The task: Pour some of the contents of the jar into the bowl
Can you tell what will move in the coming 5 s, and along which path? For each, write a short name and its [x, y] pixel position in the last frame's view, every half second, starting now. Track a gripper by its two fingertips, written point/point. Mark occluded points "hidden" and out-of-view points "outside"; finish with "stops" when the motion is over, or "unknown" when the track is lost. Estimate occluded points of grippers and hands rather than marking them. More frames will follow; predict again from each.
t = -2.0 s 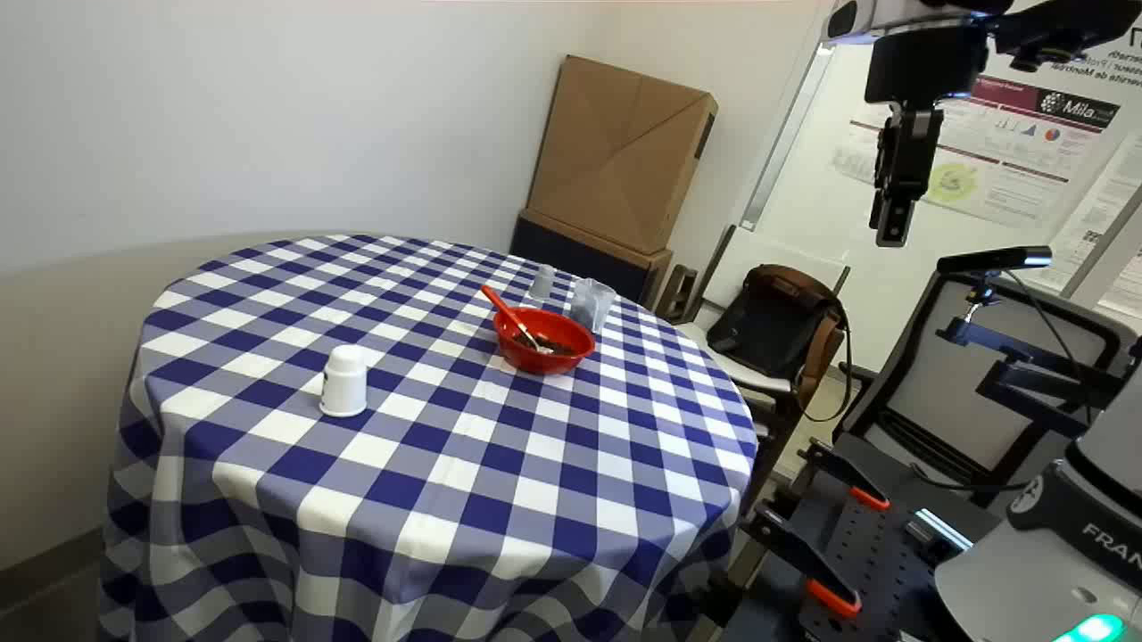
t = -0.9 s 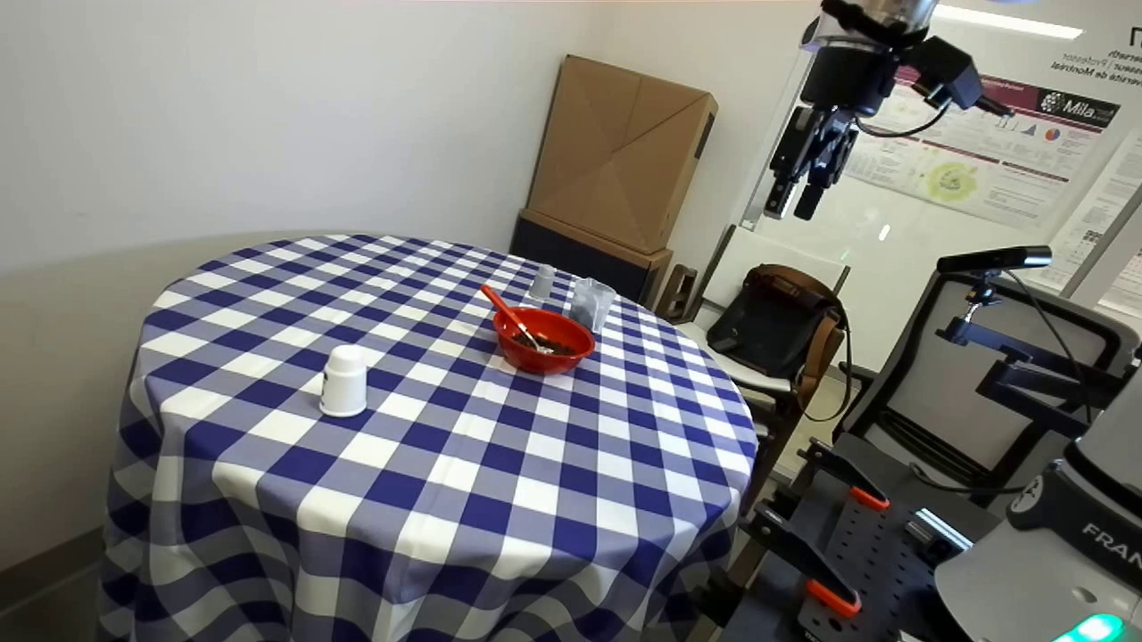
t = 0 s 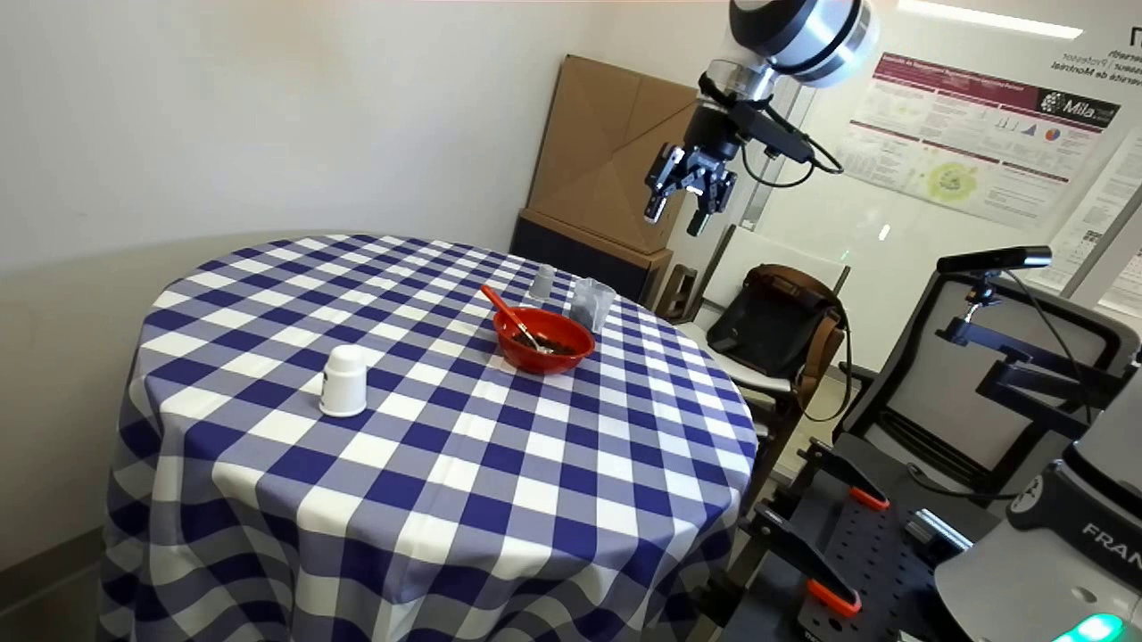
clear plastic measuring jar: [591, 307] [591, 307] [591, 307] [590, 307] [586, 306] [580, 302] [578, 300] [575, 272] [584, 244] [589, 244] [600, 249]
gripper: [690, 234]/[651, 223] [657, 256]/[616, 245] [634, 273]/[591, 265] [618, 293]/[576, 287] [606, 304]/[576, 300] [594, 305]/[582, 303] [597, 305]/[585, 305] [599, 271]/[589, 275] [618, 234]/[613, 240] [621, 225]/[621, 234] [629, 223]/[634, 233]

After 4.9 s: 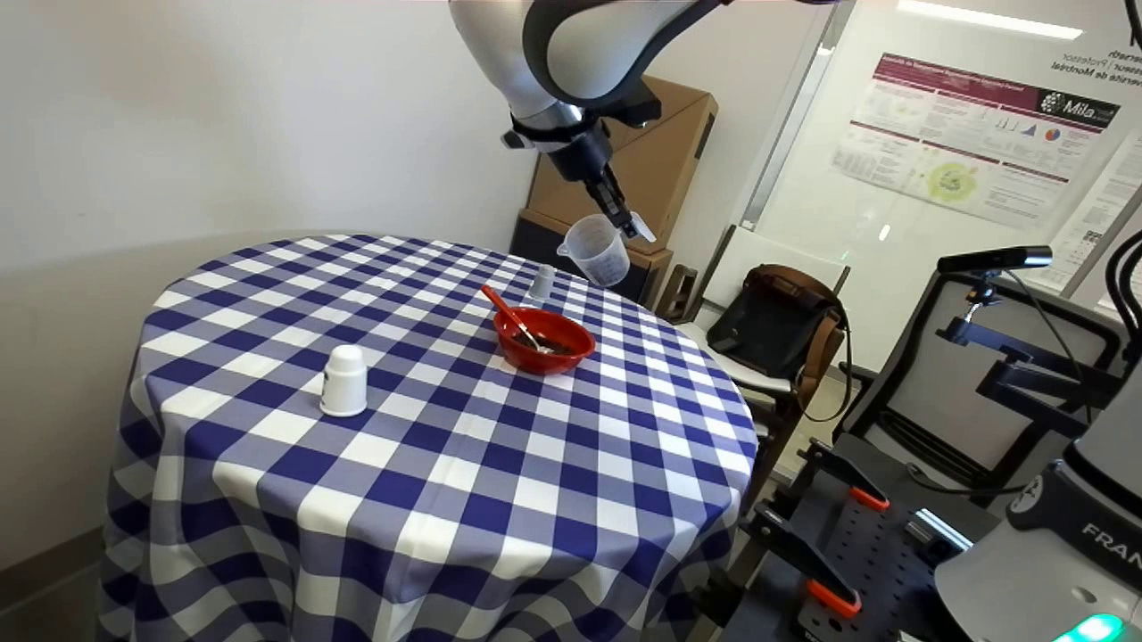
clear plastic measuring jar: [600, 250] [600, 241] [591, 234] hidden hidden hidden hidden hidden [594, 251] [608, 262] [622, 273]
gripper: [627, 223]/[632, 233] [627, 213]/[635, 223] [604, 196]/[614, 206] [593, 190]/[605, 199] [585, 183]/[598, 193] [581, 182]/[595, 191] [582, 184]/[596, 192] [590, 196]/[603, 205] [607, 220]/[617, 229] [642, 206]/[647, 215] [676, 232]/[677, 239]

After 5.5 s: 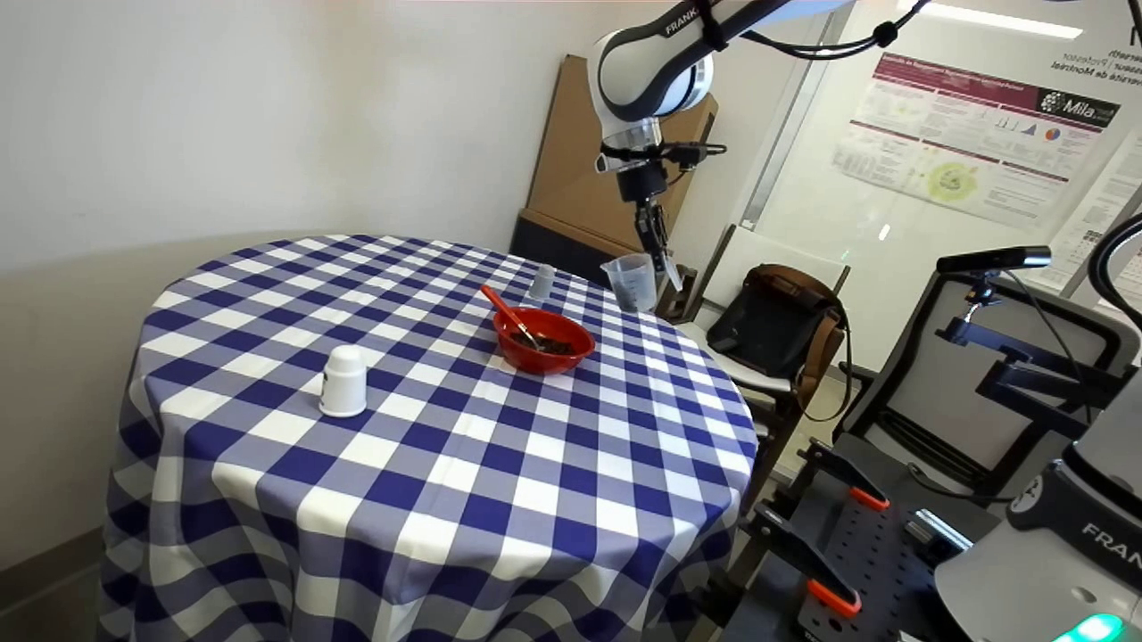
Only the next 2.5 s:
clear plastic measuring jar: [635, 284] [618, 295] [601, 306] stops
gripper: [666, 268]/[664, 272] [620, 294]/[615, 297] [620, 311]/[614, 313] [622, 305]/[604, 307] [637, 274]/[610, 274] [658, 269]/[629, 270]

